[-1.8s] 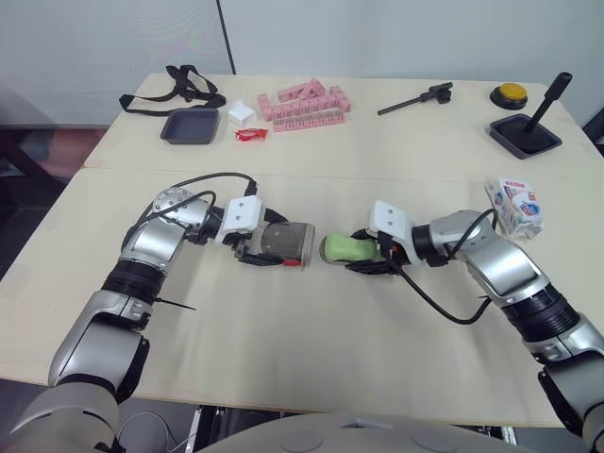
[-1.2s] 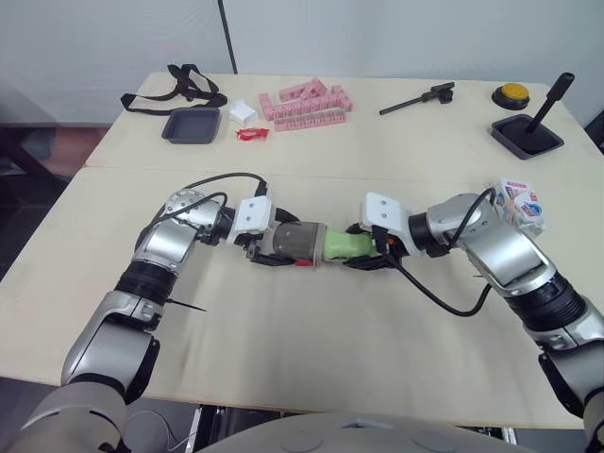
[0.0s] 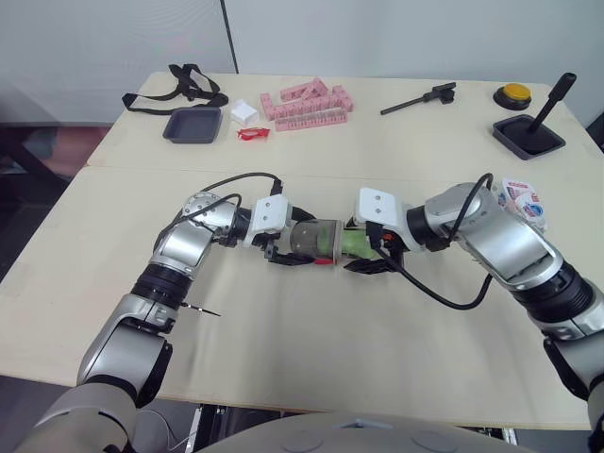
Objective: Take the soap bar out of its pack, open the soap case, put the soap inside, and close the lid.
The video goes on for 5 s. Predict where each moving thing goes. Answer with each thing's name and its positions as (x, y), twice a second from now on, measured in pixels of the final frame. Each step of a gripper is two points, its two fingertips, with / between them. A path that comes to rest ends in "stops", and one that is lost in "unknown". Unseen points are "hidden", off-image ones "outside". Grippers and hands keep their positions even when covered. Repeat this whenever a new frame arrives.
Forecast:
green soap bar: (346, 242) (346, 242) (343, 243) (333, 243) (325, 241) (324, 241) (327, 242) (329, 241) (330, 239) (333, 236) (344, 242)
translucent grey soap case with red tab: (316, 241) (316, 241) (314, 242) (314, 242) (316, 241) (319, 241) (322, 241) (325, 241) (326, 240) (329, 237) (340, 243)
left gripper: (314, 260)/(317, 220) (314, 260)/(317, 220) (311, 260)/(314, 221) (311, 260)/(314, 221) (314, 260)/(316, 220) (317, 260)/(319, 220) (321, 262)/(322, 220) (324, 262)/(325, 219) (326, 260)/(327, 218) (328, 258)/(329, 215) (326, 251)/(326, 208)
right gripper: (343, 267)/(343, 226) (358, 271)/(359, 229) (382, 260)/(384, 235) (365, 250)/(367, 240) (356, 247)/(357, 244) (353, 252)/(356, 249) (352, 257)/(356, 257) (340, 254)/(347, 258) (328, 244)/(334, 251) (328, 239)/(334, 247) (340, 248)/(344, 248)

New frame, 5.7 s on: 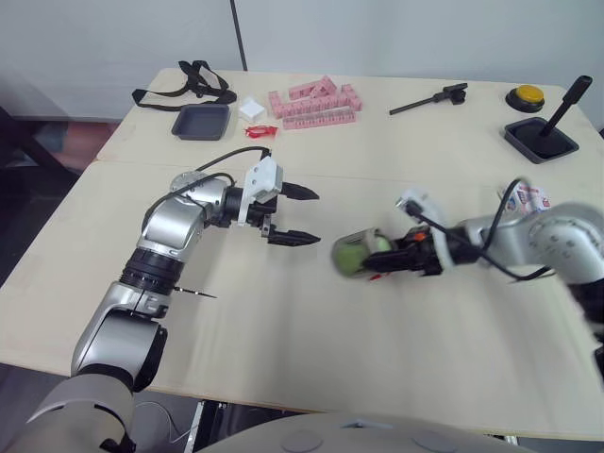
green soap bar: (362, 254) (372, 241) (382, 227) (382, 227) (381, 227) (378, 229) (362, 236) (347, 244) (342, 245) stops
translucent grey soap case with red tab: (360, 254) (367, 243) (375, 232) (375, 232) (375, 232) (372, 233) (359, 240) (346, 246) (342, 247) stops
left gripper: (321, 240)/(320, 197) (347, 243)/(345, 200) (374, 245)/(370, 202) (378, 244)/(374, 206) (379, 240)/(377, 212) (376, 241)/(373, 214) (360, 250)/(357, 222) (344, 260)/(340, 231) (339, 261)/(335, 231) stops
right gripper: (361, 263)/(360, 250) (369, 250)/(366, 235) (377, 237)/(373, 219) (377, 237)/(373, 219) (376, 237)/(373, 219) (374, 243)/(371, 219) (369, 262)/(368, 227) (363, 280)/(365, 235) (380, 286)/(386, 240) (402, 287)/(414, 245) (488, 294)/(519, 267)

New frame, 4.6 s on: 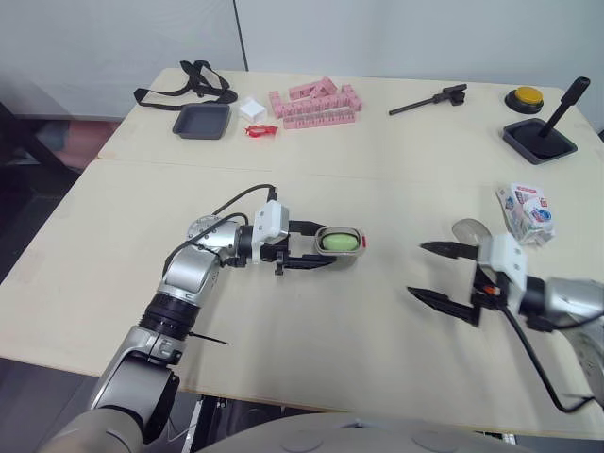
green soap bar: (340, 243) (341, 247) (344, 253) (348, 255) (351, 254) (352, 254) (351, 254) (353, 253) (359, 244) stops
translucent grey soap case with red tab: (340, 245) (341, 250) (344, 255) (348, 258) (352, 257) (353, 257) (352, 257) (353, 256) (359, 247) stops
translucent grey domed lid: (471, 236) (471, 236) (471, 236) (471, 236) (471, 236) (472, 236) (474, 236) (443, 204) (391, 211) (370, 229) (366, 232)
left gripper: (337, 260)/(333, 230) (338, 264)/(335, 235) (341, 269)/(338, 240) (345, 270)/(342, 241) (348, 269)/(345, 240) (349, 269)/(345, 240) (348, 269)/(345, 240) (349, 268)/(346, 239) (356, 259)/(352, 230) stops
right gripper: (407, 288)/(419, 245) (507, 302)/(542, 278) (526, 294)/(561, 273) (512, 254)/(544, 230) (479, 238)/(503, 218) (467, 243)/(485, 229) (465, 242)/(481, 229) (437, 217)/(450, 195) (390, 228)/(395, 198) (372, 245)/(373, 213) (368, 248)/(368, 216)

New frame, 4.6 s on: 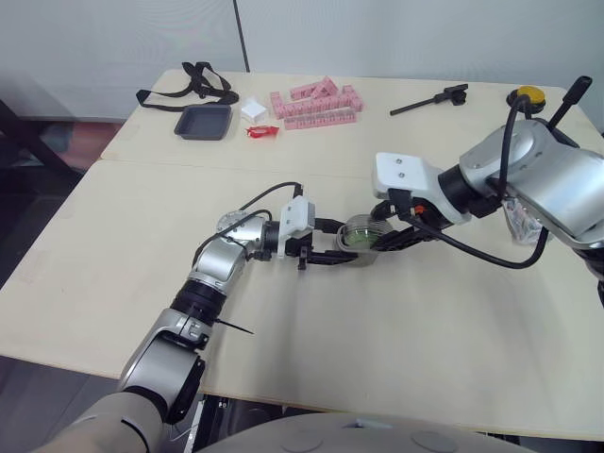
right gripper: (370, 248)/(370, 216) (367, 248)/(367, 216) (365, 247)/(365, 215) (362, 246)/(362, 215) (363, 257)/(361, 217) (371, 266)/(369, 219) (396, 258)/(395, 227) (403, 241)/(404, 234) (388, 216)/(388, 213) (367, 222)/(368, 219) (357, 224)/(358, 221)

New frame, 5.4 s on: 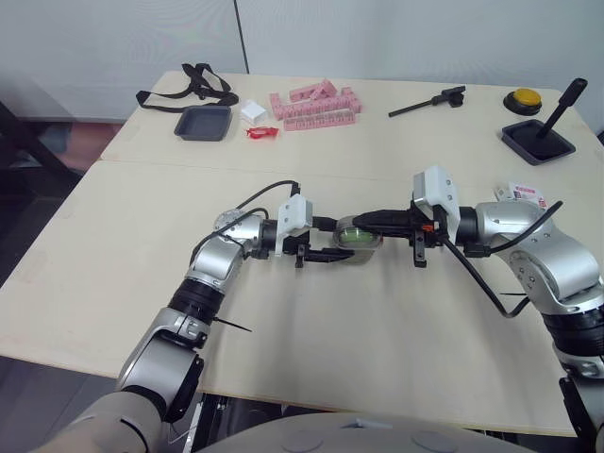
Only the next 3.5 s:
green soap bar: (357, 238) (358, 236) (355, 235) (356, 241) (346, 270) (340, 271) (337, 267) (337, 267)
translucent grey soap case with red tab: (357, 243) (358, 241) (355, 241) (356, 245) (346, 272) (340, 273) (337, 269) (337, 269)
translucent grey domed lid: (358, 231) (358, 229) (356, 226) (356, 218) (348, 240) stops
left gripper: (355, 253)/(350, 226) (355, 251)/(350, 226) (353, 250)/(349, 225) (356, 245)/(352, 228) (350, 261)/(345, 255) (335, 253)/(325, 242) (315, 237)/(300, 214) (301, 226)/(284, 193)
right gripper: (352, 223)/(353, 220) (355, 216)/(356, 214) (388, 227)/(400, 196) (395, 277)/(399, 230) (388, 284)/(393, 235) (387, 279)/(392, 230) (394, 264)/(405, 222) (406, 247)/(425, 214)

